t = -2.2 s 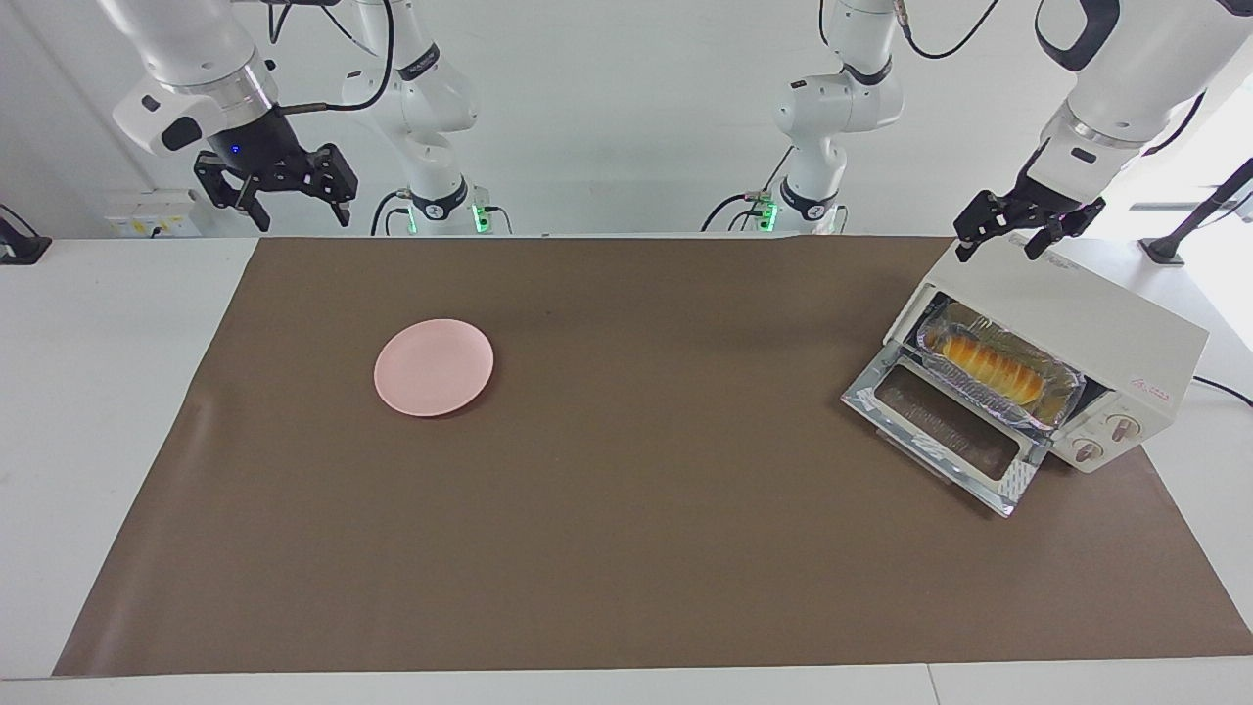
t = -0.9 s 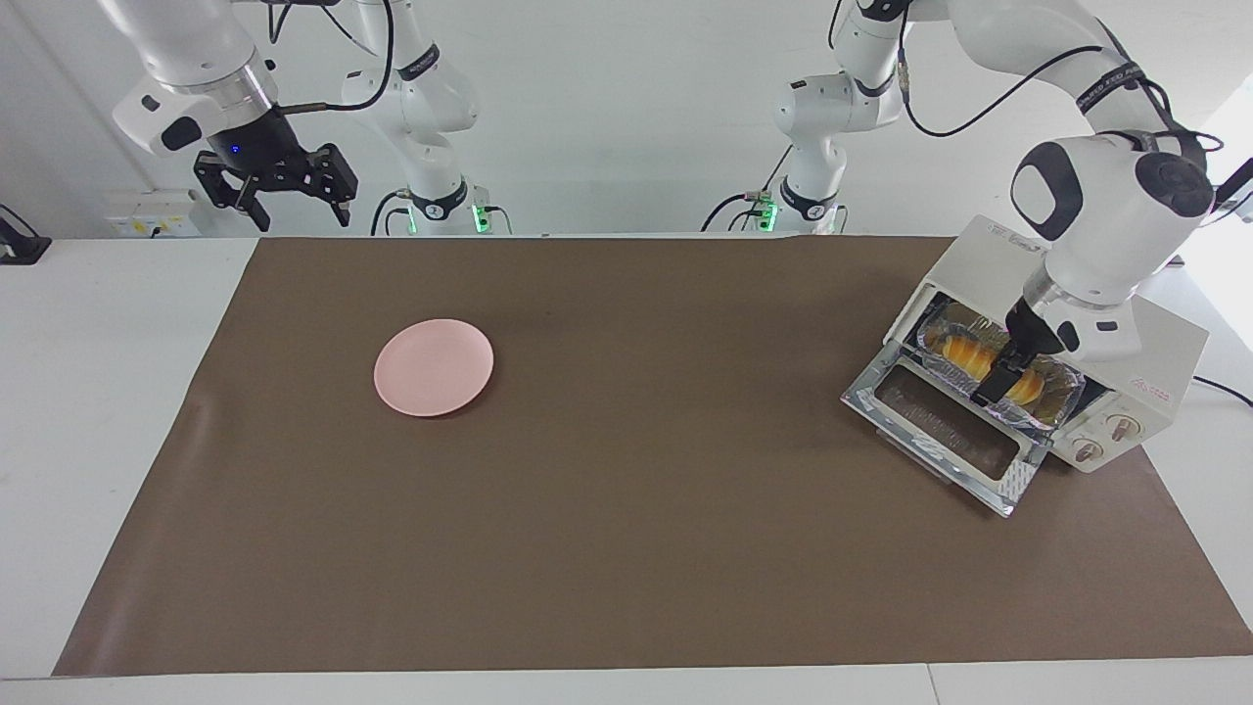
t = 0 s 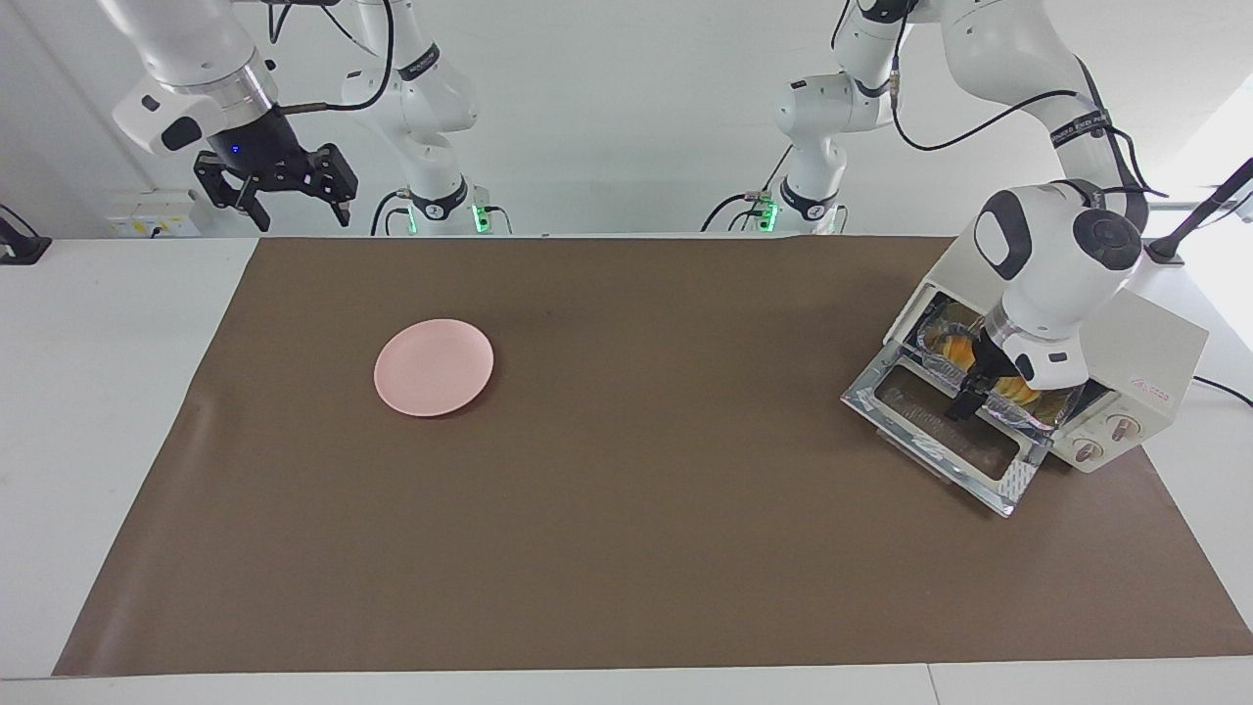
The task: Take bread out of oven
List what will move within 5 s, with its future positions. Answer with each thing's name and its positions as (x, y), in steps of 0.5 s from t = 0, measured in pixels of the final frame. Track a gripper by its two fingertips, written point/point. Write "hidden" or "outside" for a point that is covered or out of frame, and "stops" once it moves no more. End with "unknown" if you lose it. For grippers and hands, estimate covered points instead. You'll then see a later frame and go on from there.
foil tray: (997, 366) (982, 383) (908, 432) (744, 436) (723, 434) stops
golden bread loaf: (993, 368) (979, 385) (906, 436) (738, 444) (720, 442) stops
robot's left gripper: (949, 421)/(968, 384) (949, 405)/(951, 403) (858, 438)/(859, 438) (692, 432)/(693, 432) (682, 430)/(688, 429) (703, 430)/(752, 419) (895, 351)/(950, 331) (961, 268)/(1016, 250) (960, 257)/(1018, 243) (939, 259)/(999, 247) (939, 257)/(999, 246)
robot's right gripper: (268, 225)/(342, 221) (268, 225)/(342, 221) (268, 225)/(342, 221) (268, 225)/(342, 221) (276, 218)/(349, 214) (281, 216)/(354, 211) (420, 281)/(488, 276) (580, 384)/(641, 385) (640, 433)/(699, 434) (657, 444)/(711, 443) (673, 450)/(693, 449)

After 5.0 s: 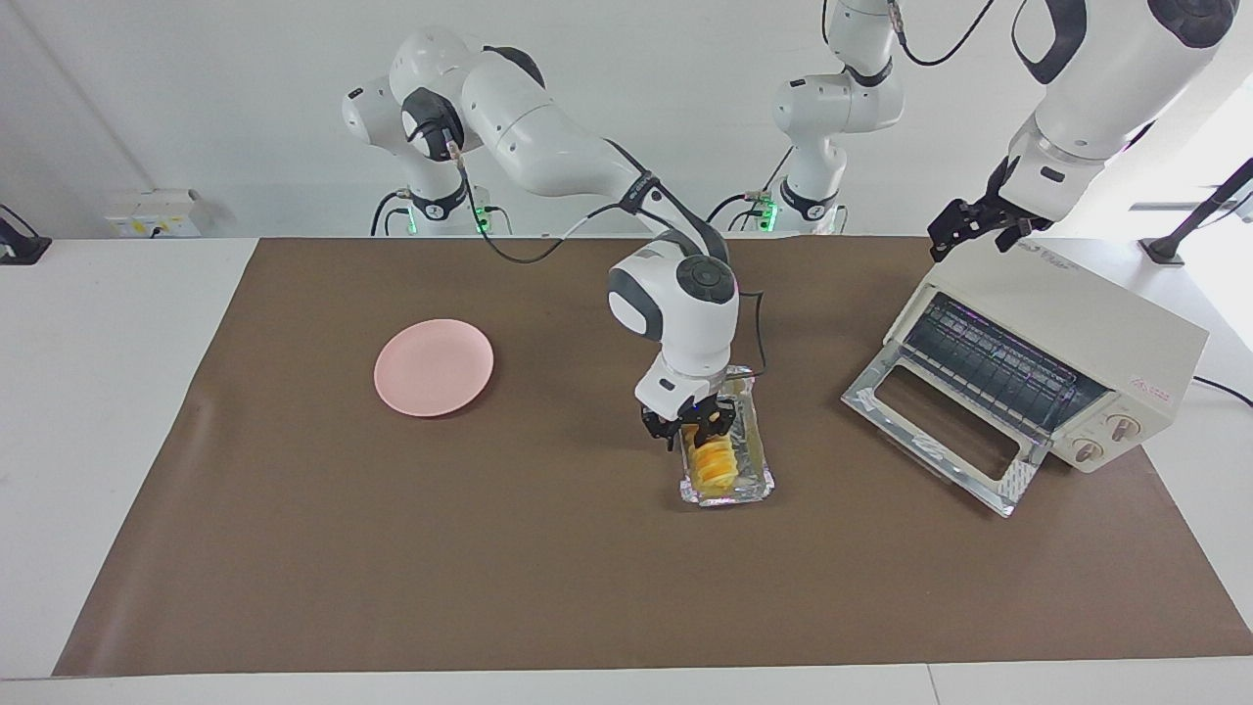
foil tray: (720, 435) (712, 441) (628, 456) (439, 510) (413, 521) stops
golden bread loaf: (713, 445) (715, 449) (626, 462) (445, 514) (421, 525) (421, 523) (421, 524) (420, 523) (414, 498) (406, 403) (425, 371)
robot's right gripper: (672, 449)/(695, 449) (675, 453)/(675, 453) (577, 461)/(578, 461) (395, 518)/(396, 518) (375, 531)/(377, 531) (366, 483)/(417, 475) (380, 502)/(443, 491) (398, 515)/(436, 508) (406, 483)/(416, 481) (401, 374)/(408, 374) (437, 328)/(443, 328)

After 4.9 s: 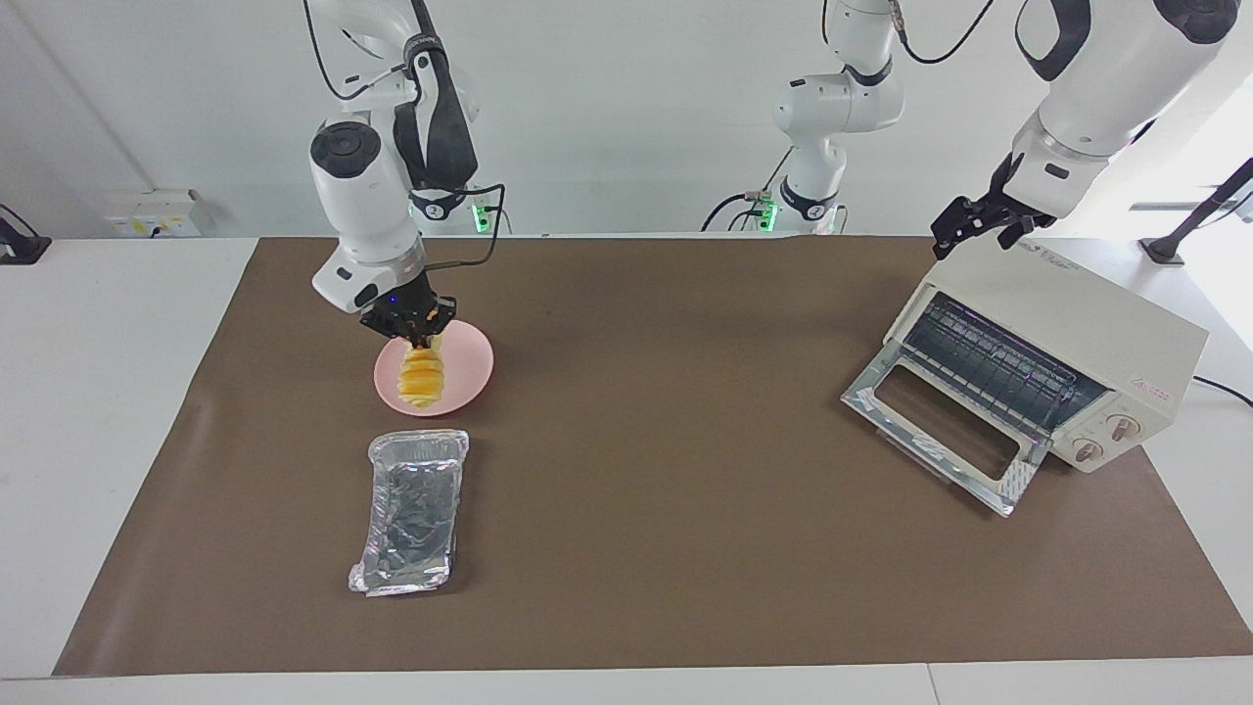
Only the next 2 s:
golden bread loaf: (421, 372) (445, 366) stops
robot's right gripper: (430, 333)/(436, 332) (450, 345)/(455, 345) (442, 354)/(462, 352) (364, 302)/(427, 294) (276, 229)/(349, 219)

